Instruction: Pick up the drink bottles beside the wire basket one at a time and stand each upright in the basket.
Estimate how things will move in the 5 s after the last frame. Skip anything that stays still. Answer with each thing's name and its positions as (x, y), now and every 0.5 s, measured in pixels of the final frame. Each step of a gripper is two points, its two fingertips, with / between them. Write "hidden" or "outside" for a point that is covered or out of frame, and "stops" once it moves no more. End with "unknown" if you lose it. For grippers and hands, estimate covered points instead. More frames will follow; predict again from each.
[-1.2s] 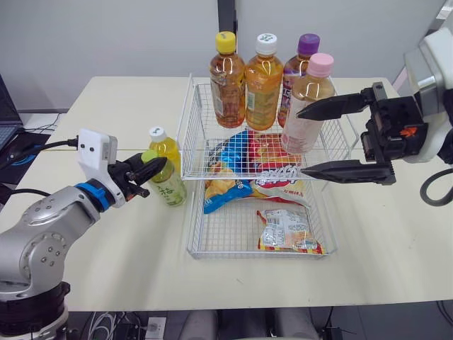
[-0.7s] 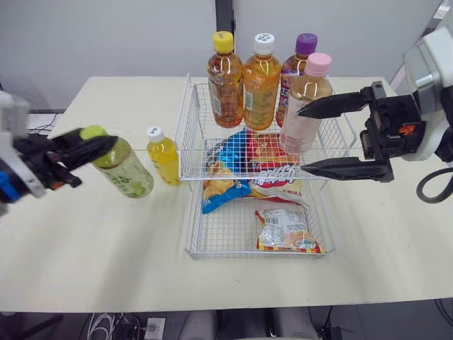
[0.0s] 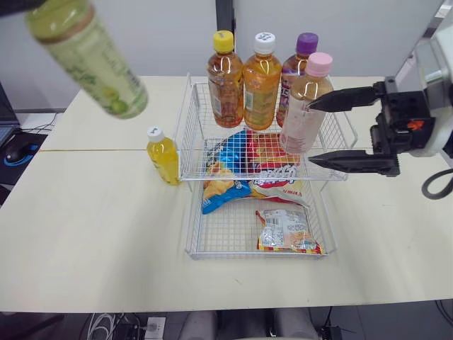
green tea bottle with green cap: (85, 52) (190, 68) (243, 85) (263, 103) (267, 106) stops
left gripper: outside (242, 21)/(230, 5) (258, 40)/(246, 22) (284, 72)/(273, 50) (294, 76)/(277, 48) outside outside outside (120, 147)/(88, 134) (168, 135)/(141, 123) (172, 132)/(154, 124)
right gripper: (307, 106)/(308, 159) (329, 99)/(324, 151) (343, 94)/(333, 146) (350, 91)/(338, 144) (358, 87)/(343, 139) (360, 83)/(345, 137) (333, 100)/(323, 155) (298, 123)/(296, 179) (274, 138)/(278, 194) (271, 139)/(275, 195) (275, 134)/(277, 190)

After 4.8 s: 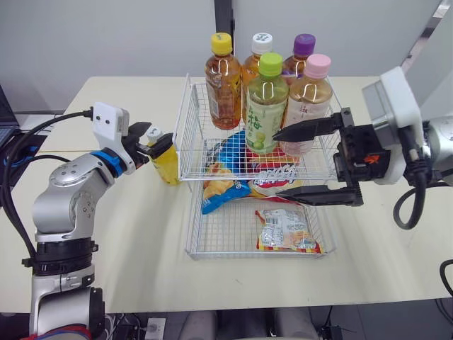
yellow drink bottle with white cap: (164, 158) (163, 158) (152, 157) (116, 133) (99, 82) (127, 61) (172, 54) (204, 59) (214, 93) (221, 105) (223, 106)
left gripper: (175, 133)/(151, 123) (169, 131)/(156, 126) (156, 129)/(143, 122) (118, 96)/(101, 85) (93, 27)/(70, 15) (113, 0)/(88, 0) outside outside (233, 47)/(222, 29) (242, 68)/(231, 48) (240, 60)/(228, 37)
right gripper: (272, 137)/(275, 193) (278, 129)/(279, 185) (288, 115)/(287, 172) (322, 93)/(315, 150) (332, 88)/(324, 144) (336, 84)/(329, 142) (342, 80)/(333, 137) (348, 76)/(337, 135) (352, 74)/(340, 135) stops

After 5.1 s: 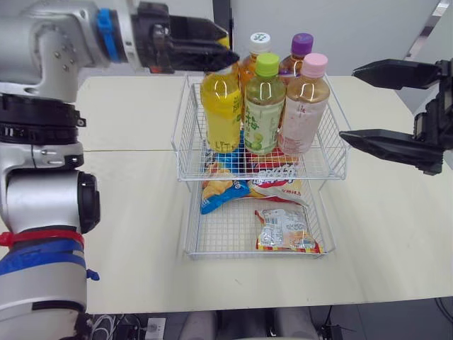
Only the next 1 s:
left gripper: (239, 57)/(227, 33) (148, 36)/(124, 25) (105, 140)/(68, 126)
right gripper: (352, 72)/(339, 133) (376, 77)/(355, 128) (425, 86)/(389, 120)

